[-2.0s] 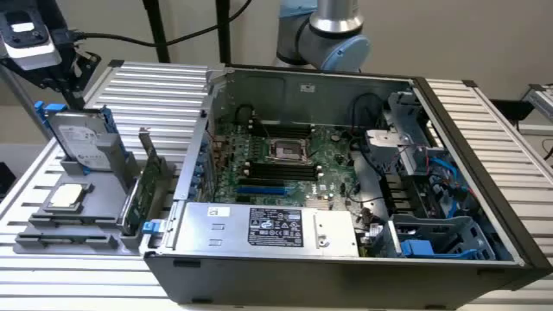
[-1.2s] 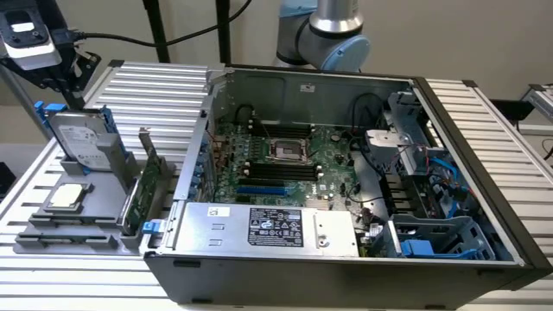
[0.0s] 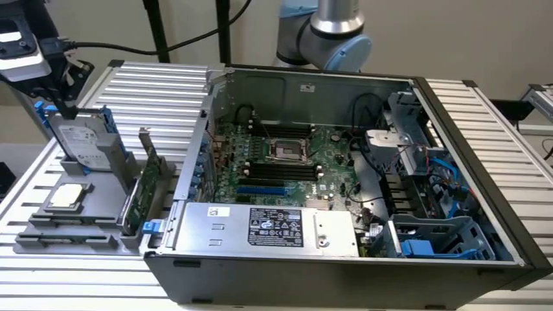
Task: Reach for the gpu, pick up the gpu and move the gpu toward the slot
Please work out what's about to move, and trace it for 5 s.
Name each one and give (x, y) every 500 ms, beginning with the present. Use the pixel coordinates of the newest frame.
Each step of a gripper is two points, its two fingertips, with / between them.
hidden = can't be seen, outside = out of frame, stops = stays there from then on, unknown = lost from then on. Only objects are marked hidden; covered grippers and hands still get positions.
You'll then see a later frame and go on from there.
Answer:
black two-finger gripper: (67, 117)/(73, 116) (63, 127)/(70, 125) (70, 133)/(77, 132) (81, 138)/(88, 137) (94, 143)/(101, 141) (108, 146)/(115, 145) (118, 149)/(125, 148) (118, 149)/(125, 148) (117, 149)/(126, 148) (115, 149)/(128, 148) (111, 151)/(129, 151)

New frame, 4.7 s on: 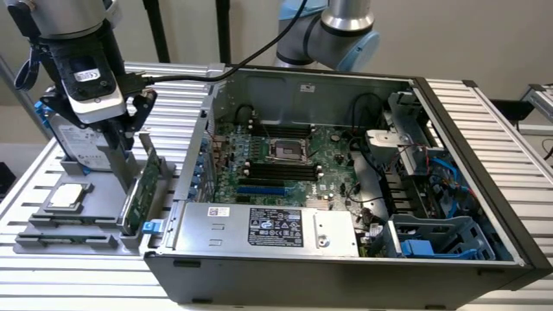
black two-finger gripper: (114, 149)/(129, 149) (110, 152)/(129, 152) (106, 155)/(130, 155) (107, 159)/(131, 160) (109, 164)/(133, 165) (110, 168)/(135, 169) (112, 173)/(136, 174) (114, 178)/(138, 178) (116, 182)/(140, 182) (118, 186)/(141, 186) (121, 189)/(143, 189)

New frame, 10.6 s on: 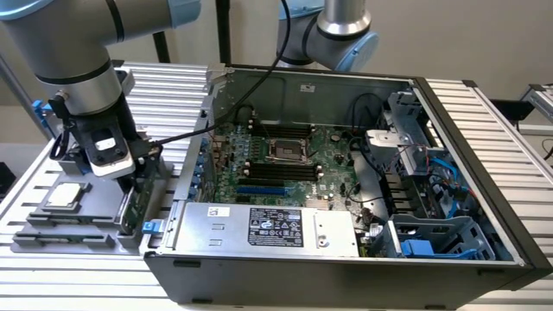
green graphics card: (138, 188) (136, 186) (134, 183) (130, 178) (126, 171) (122, 164) (118, 155) (120, 145) (127, 135) (136, 126) (149, 122)
black two-finger gripper: (126, 193)/(139, 193) (125, 190)/(138, 190) (122, 186)/(135, 186) (118, 179)/(132, 179) (114, 170)/(129, 170) (109, 160)/(124, 160) (105, 149)/(120, 149) (107, 138)/(123, 138) (114, 127)/(131, 127) (123, 116)/(141, 116) (136, 109)/(154, 110)

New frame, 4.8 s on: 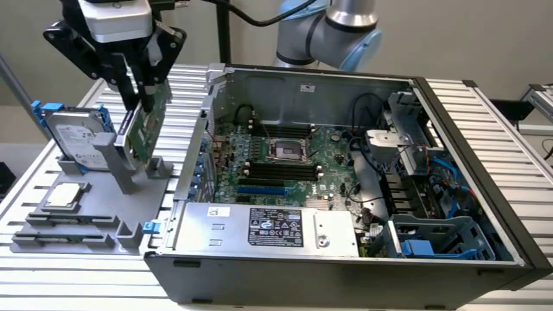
green graphics card: (143, 122) (156, 122) (170, 122) (185, 124) (199, 125) (215, 126) (235, 126) (255, 127) (273, 128) (280, 127) (286, 125)
black two-finger gripper: (130, 110)/(149, 111) (145, 108)/(163, 109) (161, 108)/(178, 109) (177, 109)/(194, 110) (194, 110)/(210, 111) (212, 111)/(227, 112) (231, 111)/(246, 113) (250, 113)/(265, 115) (268, 115)/(283, 117) (274, 114)/(289, 116) (280, 113)/(295, 115)

